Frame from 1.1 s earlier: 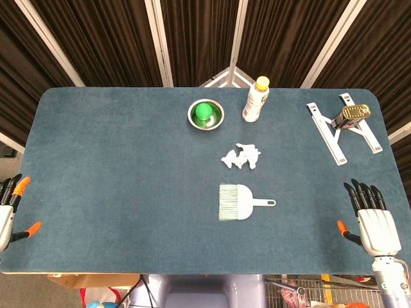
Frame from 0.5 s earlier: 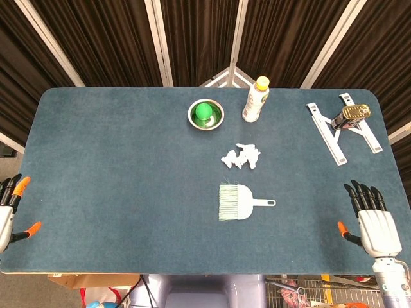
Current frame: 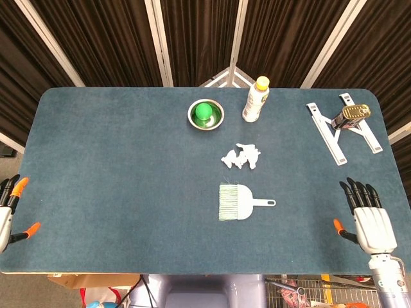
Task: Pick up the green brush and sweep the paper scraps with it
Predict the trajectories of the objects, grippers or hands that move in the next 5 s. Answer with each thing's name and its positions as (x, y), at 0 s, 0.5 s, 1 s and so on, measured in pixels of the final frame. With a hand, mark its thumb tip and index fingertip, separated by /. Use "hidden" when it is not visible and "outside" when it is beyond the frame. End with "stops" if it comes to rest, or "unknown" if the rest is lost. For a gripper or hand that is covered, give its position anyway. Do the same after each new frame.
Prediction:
green hand brush: (243, 202) (243, 202) (243, 202) (243, 202) (243, 202) (243, 202) (243, 202) (243, 203) (244, 193) (246, 177) (242, 162)
right robot hand: (335, 220)/(340, 182) (322, 203)/(327, 169) (289, 196)/(289, 182) (266, 205)/(264, 191) (261, 207)/(260, 194) (261, 208)/(260, 196) (261, 209)/(261, 198) (261, 209)/(262, 200) (264, 198)/(265, 189) (265, 181)/(266, 172) (260, 166)/(260, 157)

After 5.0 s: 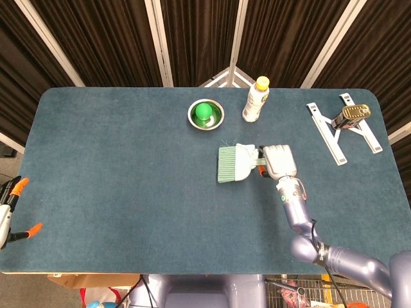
green hand brush: (242, 163) (258, 153) (296, 140) (272, 143) (259, 158) (279, 154) (304, 139) (280, 151) (252, 180) (252, 199) (257, 199)
white paper scraps: (242, 157) (249, 157) (263, 158) (266, 158) (267, 156) (276, 154) stops
left robot hand: (41, 224)/(28, 179) (42, 223)/(29, 178) (44, 224)/(30, 178) (47, 223)/(34, 178) (44, 224)/(31, 178) (44, 225)/(30, 179) (47, 224)/(34, 178) (49, 223)/(36, 178) (47, 224)/(34, 178) (44, 225)/(30, 179) (41, 226)/(26, 181)
right robot hand: (259, 166)/(260, 157) (275, 157)/(275, 147) (315, 146)/(316, 135) (293, 147)/(294, 137) (277, 161)/(277, 151) (295, 156)/(295, 146) (321, 143)/(320, 133) (299, 154)/(299, 143) (272, 181)/(271, 171) (276, 202)/(274, 186) (299, 206)/(294, 175)

